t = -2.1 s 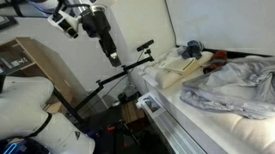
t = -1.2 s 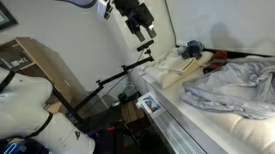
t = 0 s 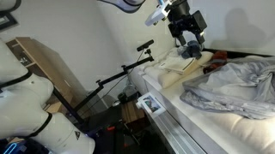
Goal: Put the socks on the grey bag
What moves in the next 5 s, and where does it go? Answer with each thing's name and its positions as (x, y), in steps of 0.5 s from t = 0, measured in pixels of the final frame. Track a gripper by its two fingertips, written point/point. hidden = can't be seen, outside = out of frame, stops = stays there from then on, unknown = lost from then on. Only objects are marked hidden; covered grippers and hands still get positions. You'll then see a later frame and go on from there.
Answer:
cream book: (177, 65) (177, 65) (177, 65) (177, 65) (176, 65) (175, 64) (172, 64) stops
gripper: (202, 43)/(185, 45) (198, 49)/(181, 52) (206, 56)/(189, 58) (214, 60)/(196, 62) (214, 68)/(196, 69) (214, 77)/(197, 78) (207, 67)/(191, 70) (204, 61)/(189, 66) (219, 56)/(202, 62) (223, 69)/(205, 73) (220, 70)/(204, 73)

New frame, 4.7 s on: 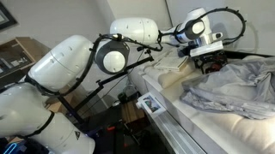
orange patterned socks: (216, 64) (215, 64) (213, 64) (208, 55) (203, 49) (205, 53) (206, 54) (206, 54) (209, 53) (211, 50) (219, 53)
gripper: (222, 70)/(205, 74) (218, 70)/(205, 73) (213, 69)/(207, 70) (204, 57)/(200, 59) (203, 48)/(199, 50) (205, 57)/(201, 58) (205, 58)/(201, 59) (206, 58)/(201, 60) (211, 56)/(207, 58) (211, 53)/(206, 55) (216, 58)/(210, 59)

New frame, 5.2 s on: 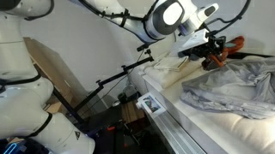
orange patterned socks: (222, 54) (239, 58) (241, 73) (241, 75) (237, 74) (229, 71) stops
gripper: (221, 60)/(215, 61) (233, 67)/(226, 66) (231, 83)/(225, 82) (236, 90)/(226, 87) (237, 86)/(218, 82) (206, 59)/(190, 62) (193, 54)/(179, 59) (188, 51)/(176, 57) (193, 49)/(182, 56) (196, 48)/(185, 56) (194, 50)/(188, 55)

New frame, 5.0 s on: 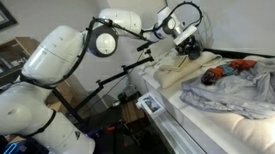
orange patterned socks: (227, 70) (227, 70) (227, 70) (227, 70) (227, 70) (227, 70) (227, 70) (227, 70) (225, 74) stops
dark blue socks: (190, 51) (191, 49) (192, 43) (194, 37) (194, 34) (199, 36) (211, 40) (226, 44) (238, 57) (242, 62) (242, 63)
gripper: (194, 50)/(188, 55) (193, 50)/(192, 51) (190, 38)/(188, 39) (195, 29)/(193, 31) (197, 30)/(195, 32) (198, 31)/(196, 33) (211, 35)/(208, 37) (226, 41)/(223, 42) (236, 51)/(233, 53) (237, 59)/(234, 60) (237, 61)/(234, 62)

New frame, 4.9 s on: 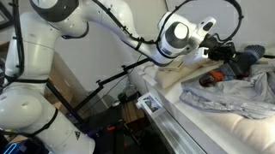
orange patterned socks: (225, 76) (224, 77) (222, 81) (217, 86) (211, 92) (210, 90) stops
dark blue socks: (242, 63) (238, 66) (233, 69) (233, 74) (234, 79) (242, 82) (251, 85) (254, 86) stops
gripper: (237, 60)/(234, 61) (232, 71)/(229, 72) (229, 72)/(225, 73) (221, 72)/(217, 73) (232, 72)/(228, 74) (256, 72)/(241, 76) (250, 77)/(226, 81) (217, 62)/(200, 69) (190, 53)/(177, 62) (181, 47)/(169, 55) (180, 48)/(168, 57)

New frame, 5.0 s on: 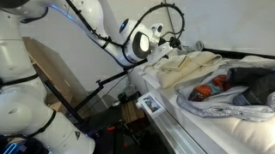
gripper: (180, 48)/(168, 57) (169, 46)/(159, 55) (176, 41)/(167, 50) (174, 45)/(165, 53) (175, 46)/(165, 54) (175, 46)/(166, 54) (178, 42)/(170, 51) (181, 41)/(173, 50) (183, 41)/(175, 50) (183, 46)/(174, 55) (183, 47)/(174, 55)

